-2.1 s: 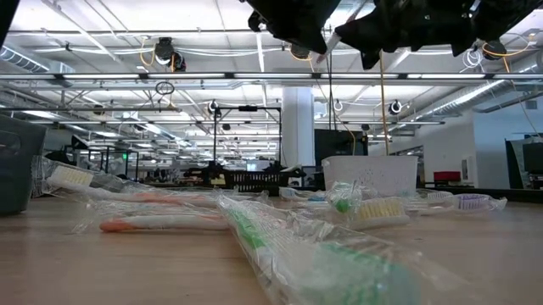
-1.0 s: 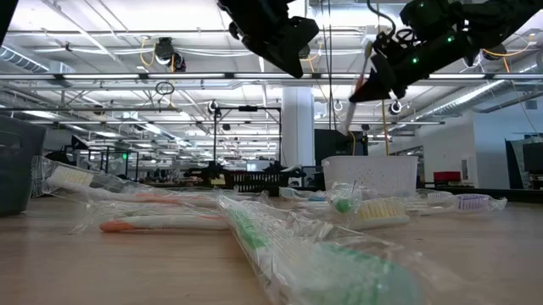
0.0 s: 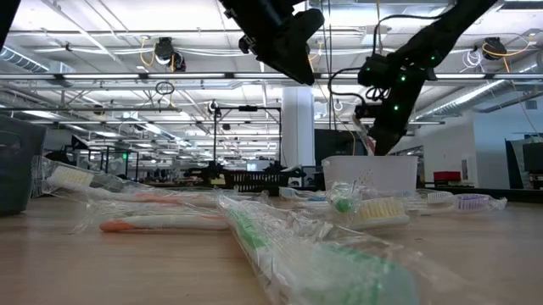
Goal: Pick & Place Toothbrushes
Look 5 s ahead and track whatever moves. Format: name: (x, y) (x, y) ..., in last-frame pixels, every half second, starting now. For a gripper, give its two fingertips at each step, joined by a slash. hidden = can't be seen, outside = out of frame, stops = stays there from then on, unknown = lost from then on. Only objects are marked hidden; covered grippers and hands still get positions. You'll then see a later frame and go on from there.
wrapped purple toothbrush: (407, 202) (407, 202) (407, 202) (407, 202) (407, 202) (407, 202) (407, 202) (407, 203) (406, 202) (384, 181) (362, 143)
wrapped blue toothbrush: (322, 197) (322, 197) (322, 197) (322, 197) (322, 197) (322, 197) (322, 197) (322, 197) (304, 198) (297, 198) (297, 198)
robot's right gripper: (377, 161)/(378, 161) (376, 165)/(378, 163) (371, 153)/(373, 149) (366, 125)/(362, 125) (369, 150)/(362, 146) (383, 173)/(377, 169) (410, 193)/(401, 190) (410, 203)/(403, 199) (408, 207)/(408, 206) (388, 173)/(388, 173) (375, 127)/(375, 127)

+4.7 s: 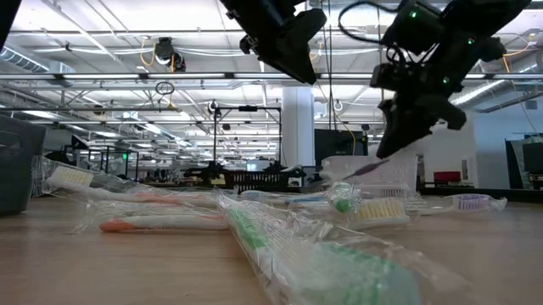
wrapped purple toothbrush: (370, 168) (356, 126) (351, 108) (346, 89) (344, 84) (334, 82) (296, 105) (235, 96) (120, 45) (18, 63) (4, 106)
robot's left gripper: (306, 79)/(314, 80) (306, 80)/(314, 82) (319, 80)/(325, 80) (320, 84)/(326, 84) (314, 91)/(323, 90) (313, 99)/(313, 99) (269, 125)/(269, 125) (202, 106)/(202, 106) (52, 48)/(52, 48) outside outside
robot's right gripper: (379, 154)/(379, 154) (372, 111)/(372, 111) (365, 85)/(365, 85) (362, 72)/(362, 72) (361, 70)/(361, 70) (359, 65)/(359, 65) stops

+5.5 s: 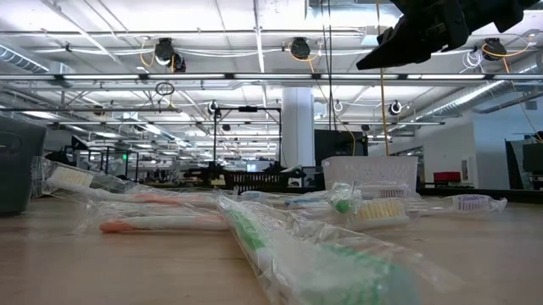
wrapped orange toothbrush: (136, 193) (136, 193) (136, 193) (136, 193) (136, 193) (136, 193) (136, 193) (135, 194) (137, 199) (180, 152) (238, 86)
robot's left gripper: outside outside outside outside outside (76, 112)/(68, 108) (112, 137)/(105, 134) (96, 188)/(86, 187) (93, 198)/(92, 198) (130, 158)/(130, 158) (227, 81)/(227, 81)

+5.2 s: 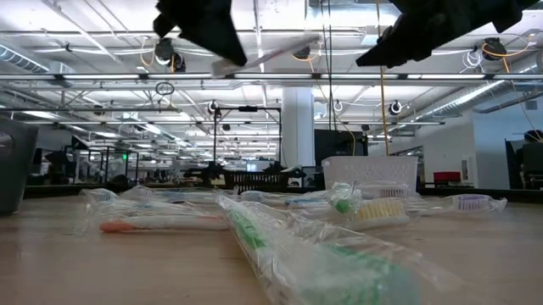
wrapped orange toothbrush: (266, 56) (303, 19) (315, 20) (320, 28) (317, 26) (324, 35) (335, 44) (355, 76) (371, 118) (370, 146) (364, 156)
robot's left gripper: (250, 60)/(250, 60) (297, 24)/(297, 24) (319, 37)/(319, 37) (311, 41)/(311, 41) (315, 28)/(315, 28) (320, 39)/(320, 39) (291, 53)/(295, 54) (277, 78)/(285, 79) stops
robot's right gripper: (358, 58)/(358, 58) (348, 15)/(342, 24) (327, 6)/(320, 21) (328, 26)/(323, 40) (325, 32)/(321, 46) (320, 30)/(320, 34) (323, 51)/(323, 52) (351, 86)/(351, 86) (369, 128)/(370, 127) (372, 158)/(372, 158) (374, 171)/(374, 169)

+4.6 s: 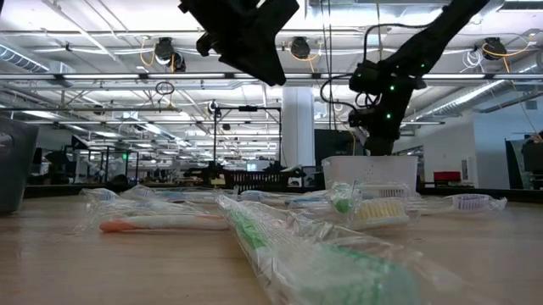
wrapped orange toothbrush: (369, 151) (363, 157) (357, 164) (355, 167) stops
wrapped green toothbrush: (350, 197) (350, 197) (350, 197) (350, 197) (350, 197) (350, 197) (350, 197) (350, 197) (344, 176) (334, 141) (325, 106)
robot's left gripper: (277, 81)/(285, 81) (277, 81)/(286, 81) (277, 81)/(286, 81) (277, 81)/(286, 81) (278, 81)/(286, 81) (277, 82)/(285, 82) (278, 82)/(286, 82) (278, 81)/(286, 82) (278, 82)/(286, 82) (278, 83)/(286, 83) (285, 73)/(294, 73)
robot's right gripper: (374, 164)/(374, 163) (374, 171)/(375, 169) (370, 171)/(372, 165) (365, 155)/(369, 149) (358, 148)/(358, 146) (353, 158)/(346, 155) (348, 171)/(342, 166) (345, 189)/(339, 183) (340, 193)/(338, 190) (335, 171)/(335, 170) (329, 104)/(329, 104)

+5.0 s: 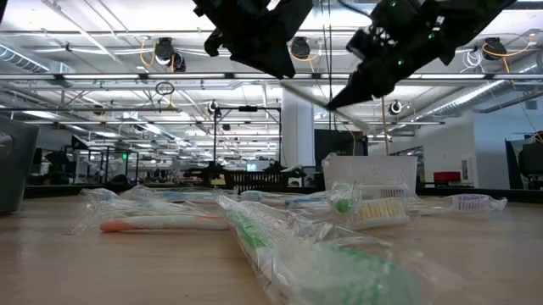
wrapped green toothbrush: (325, 106) (336, 58) (344, 44) (344, 43) (340, 46) (336, 49) (320, 62) (287, 99) (261, 137) (249, 147) (244, 145)
robot's left gripper: (285, 73)/(294, 73) (309, 38)/(319, 35) (319, 21)/(336, 13) (320, 17)/(337, 9) (331, 11)/(332, 10) (332, 12)/(333, 11) (315, 32)/(316, 32) (285, 83)/(286, 83) (260, 120)/(261, 120) (248, 136)/(248, 136) (249, 127)/(249, 127)
robot's right gripper: (329, 104)/(329, 104) (336, 53)/(336, 53) (340, 36)/(340, 36) (340, 33)/(340, 33) (340, 34)/(340, 34) (341, 35)/(340, 36) (343, 41)/(338, 47) (353, 65)/(345, 71) (360, 82)/(351, 88) stops

